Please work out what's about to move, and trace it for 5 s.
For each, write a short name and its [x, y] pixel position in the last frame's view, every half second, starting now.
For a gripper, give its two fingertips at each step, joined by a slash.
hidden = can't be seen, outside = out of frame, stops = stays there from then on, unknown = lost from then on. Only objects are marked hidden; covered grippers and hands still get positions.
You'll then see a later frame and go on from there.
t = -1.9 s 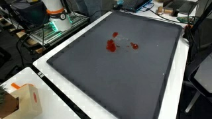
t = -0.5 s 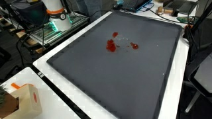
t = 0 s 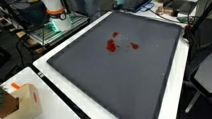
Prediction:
thin wooden stick: hidden hidden hidden hidden hidden [123, 5] [123, 17] [121, 27] [118, 36] [117, 39] [116, 40]
gripper: outside outside outside outside outside outside [120, 15]/[121, 13] [114, 29]/[115, 27] [113, 37]/[114, 35] [112, 40]/[113, 38] [112, 40]/[113, 38]

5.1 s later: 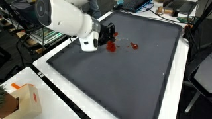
thin wooden stick: [116, 40] [117, 38] [120, 29] [121, 19] [120, 15] [119, 15] [118, 16] [116, 16] [114, 16] [110, 19] [109, 25]
gripper: [112, 40]/[113, 38] [112, 38]/[114, 36] [115, 29]/[117, 28] [117, 18]/[119, 16] [118, 10]/[120, 9] [118, 10]/[120, 9] [120, 9]/[121, 9] [120, 9]/[121, 9] [115, 10]/[117, 11] [112, 13]/[113, 15] [112, 21]/[113, 22]

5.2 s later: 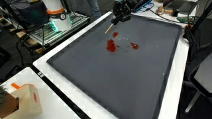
thin wooden stick: [110, 28] [111, 30] [112, 33] [113, 35] [117, 36] [119, 32] [120, 25] [119, 19] [118, 19] [116, 24] [115, 29]
gripper: [112, 23]/[114, 25] [114, 26]/[115, 28] [114, 29]/[116, 30] [116, 32]/[117, 33] [119, 32]/[120, 33] [121, 28]/[123, 28] [122, 22]/[124, 21] [120, 14]/[121, 14] [119, 10]/[121, 10] [119, 11]/[120, 10] [115, 24]/[117, 23]

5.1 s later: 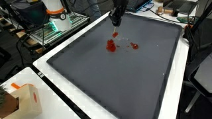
thin wooden stick: [115, 30] [113, 38] [114, 41] [114, 43] [113, 44] [113, 43] [114, 41] [115, 38] [116, 33] [116, 26] [116, 22]
gripper: [115, 26]/[116, 25] [112, 35]/[114, 34] [114, 39]/[115, 38] [113, 41]/[114, 40] [113, 42]/[114, 41] [113, 42]/[114, 41] [113, 40]/[114, 39] [114, 36]/[116, 35] [116, 29]/[117, 28] [116, 21]/[117, 20] [116, 17]/[117, 16]

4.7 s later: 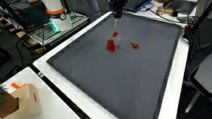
thin wooden stick: [116, 23] [117, 22] [118, 23] [122, 24] hidden hidden hidden hidden hidden hidden [120, 41]
gripper: [115, 18]/[117, 17] [116, 17]/[117, 16] [118, 19]/[119, 18] [121, 22]/[122, 20] [121, 24]/[122, 23] [121, 26]/[122, 25] [122, 29]/[123, 28] [121, 33]/[122, 31] [119, 36]/[120, 35] [116, 39]/[118, 38] [116, 41]/[117, 40]

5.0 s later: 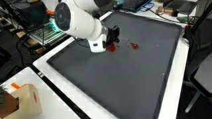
thin wooden stick: [120, 41] [120, 40] [120, 39] [120, 39] [120, 38] [115, 39] [108, 39] [101, 40] [99, 44] [97, 47] [98, 49]
gripper: [116, 41]/[117, 40] [115, 41]/[117, 40] [117, 38]/[118, 37] [120, 34]/[122, 33] [120, 34]/[122, 33] [111, 36]/[113, 35] [103, 33]/[105, 33] [102, 36]/[104, 36] [100, 40]/[102, 40] [100, 43]/[101, 44] [101, 45]/[103, 46]

